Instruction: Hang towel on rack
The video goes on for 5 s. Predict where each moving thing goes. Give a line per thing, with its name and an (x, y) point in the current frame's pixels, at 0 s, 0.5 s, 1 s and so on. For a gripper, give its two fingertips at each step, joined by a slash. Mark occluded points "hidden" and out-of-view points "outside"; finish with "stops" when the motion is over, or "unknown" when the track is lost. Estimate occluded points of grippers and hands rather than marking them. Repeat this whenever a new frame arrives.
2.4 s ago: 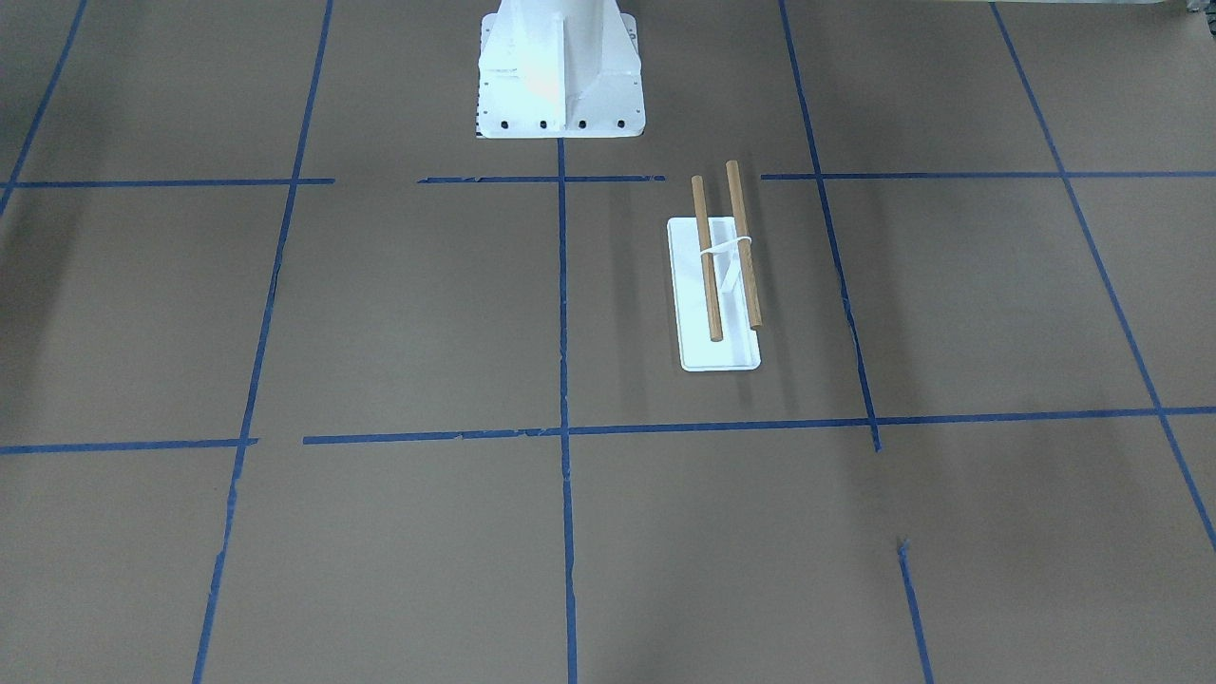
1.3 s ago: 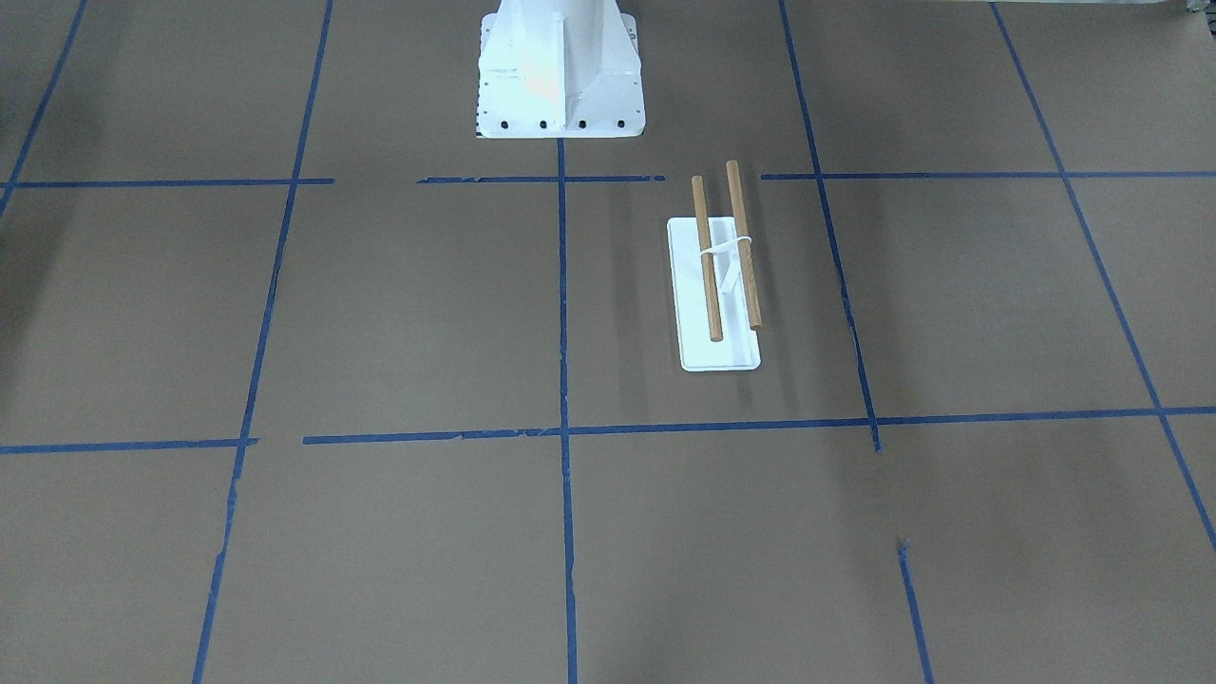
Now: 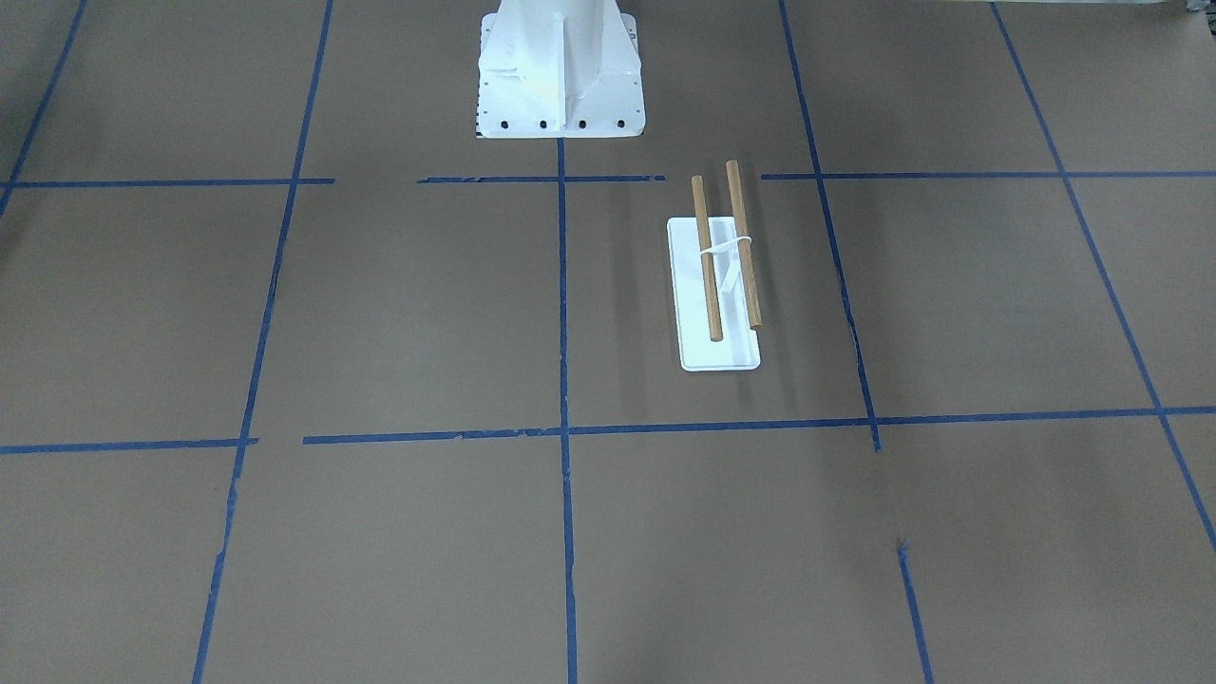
purple towel: hidden hidden hidden hidden hidden hidden hidden (73, 354) (240, 349) (455, 315) (507, 303)
robot's left gripper: outside outside outside outside outside outside outside outside (1210, 326)/(1143, 314) (1064, 328)/(1017, 316) (883, 294)/(849, 284)
robot's right gripper: outside outside outside outside outside outside outside outside (220, 315)/(219, 316) (453, 263)/(451, 263) (535, 232)/(534, 233)

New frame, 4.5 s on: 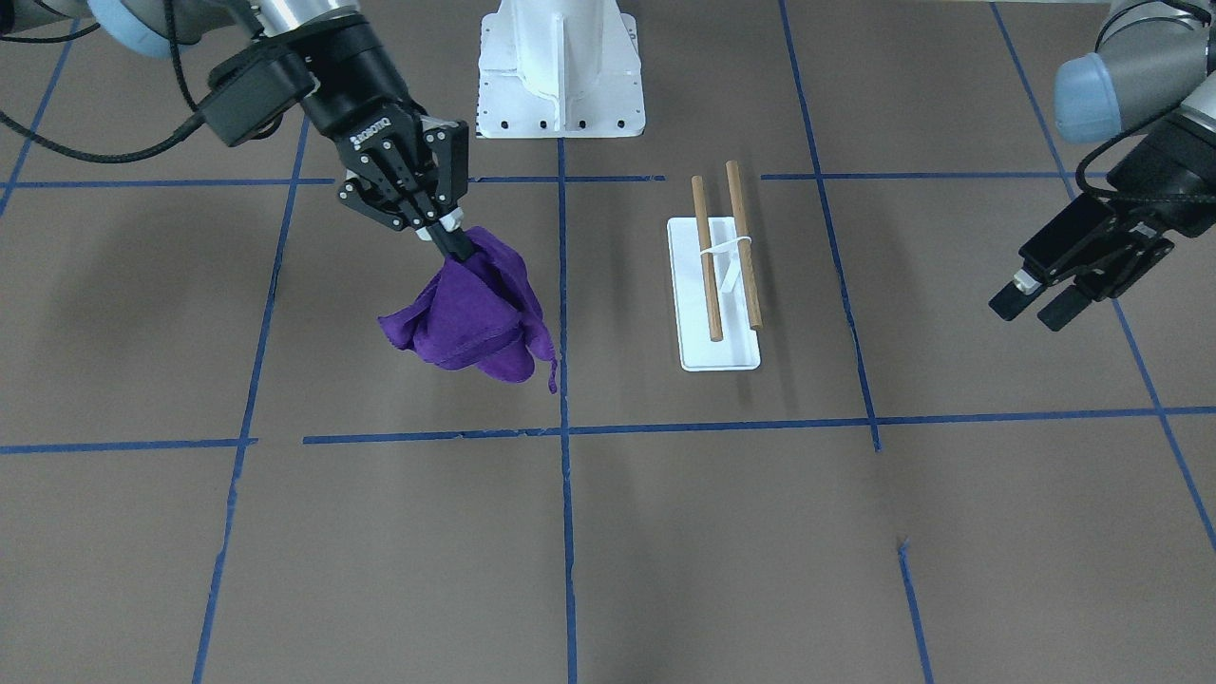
purple towel: (473, 312) (510, 302) (548, 292) (574, 265) (594, 243) (599, 233) (600, 231) (596, 224) stops
robot's left gripper: (1051, 326)/(1005, 314) (867, 291)/(834, 282) (724, 261)/(689, 254) (674, 253)/(630, 246) (658, 223)/(607, 214) (650, 215)/(598, 204) (645, 216)/(593, 205) (630, 224)/(578, 216) (625, 231)/(576, 225) (626, 226)/(577, 219) (612, 220)/(578, 215)
robot's right gripper: (464, 259)/(463, 259) (537, 232)/(536, 233) (550, 232)/(548, 233) (568, 211)/(567, 212) (594, 171)/(593, 173) (598, 164)/(596, 166) (599, 162)/(598, 164) (600, 155)/(599, 156) stops

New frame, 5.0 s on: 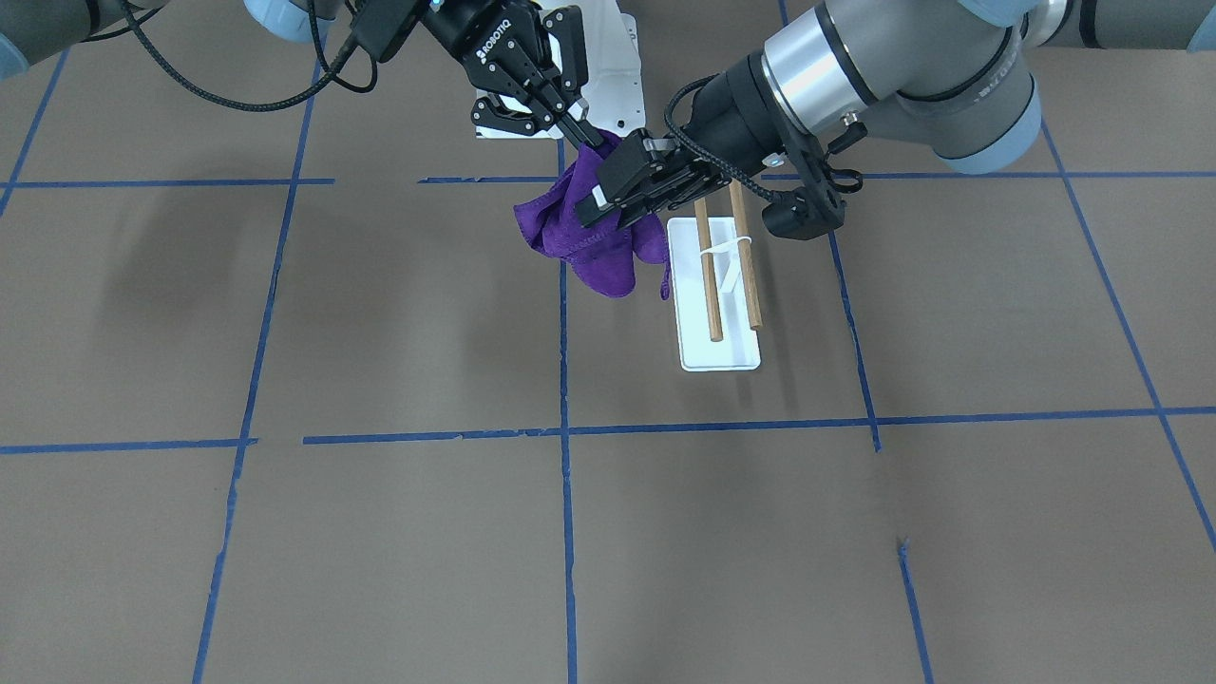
purple towel: (593, 218) (594, 209) (603, 238) (605, 265) (589, 255) (572, 245) (598, 245) (650, 250) (702, 255) (739, 262) (743, 267)
robot's left gripper: (614, 220)/(578, 215) (597, 207)/(595, 207) (601, 203)/(600, 203) (603, 202)/(602, 202) (611, 184)/(610, 184) (591, 174)/(590, 173) (597, 184)/(595, 183) (636, 200)/(634, 199) (727, 215)/(725, 215) (820, 229)/(819, 229) (866, 249)/(864, 249)
robot's right gripper: (598, 148)/(597, 149) (598, 142)/(597, 143) (601, 116)/(569, 149) (536, 76)/(476, 143) (396, 135)/(335, 189) (195, 215)/(122, 249) (94, 261)/(15, 281) (39, 287)/outside (37, 283)/outside stops

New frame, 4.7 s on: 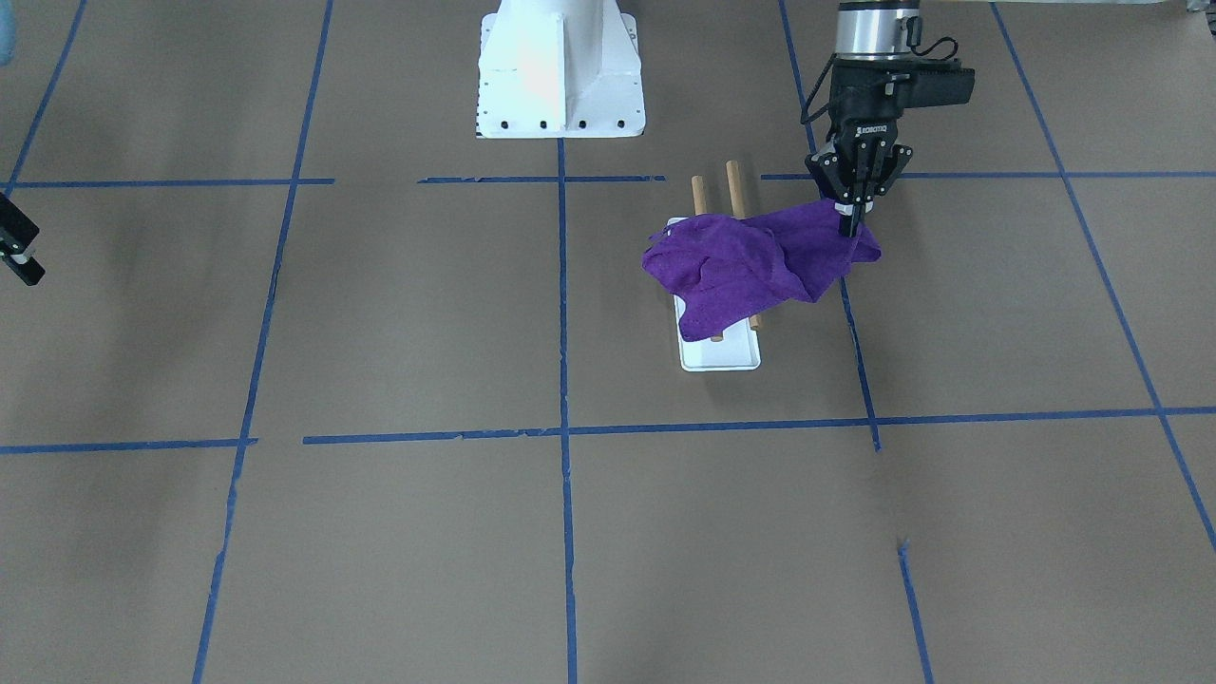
purple towel: (751, 264) (738, 268) (725, 272) stops
robot's left gripper: (848, 236)/(846, 236) (867, 255)/(864, 256) (890, 250)/(841, 260) (947, 248)/(874, 257) (1062, 276)/(974, 279) (1205, 304)/(1110, 298) outside outside outside stops
robot's right gripper: (35, 282)/outside (30, 282)/outside (1, 279)/outside outside outside outside outside outside outside outside outside

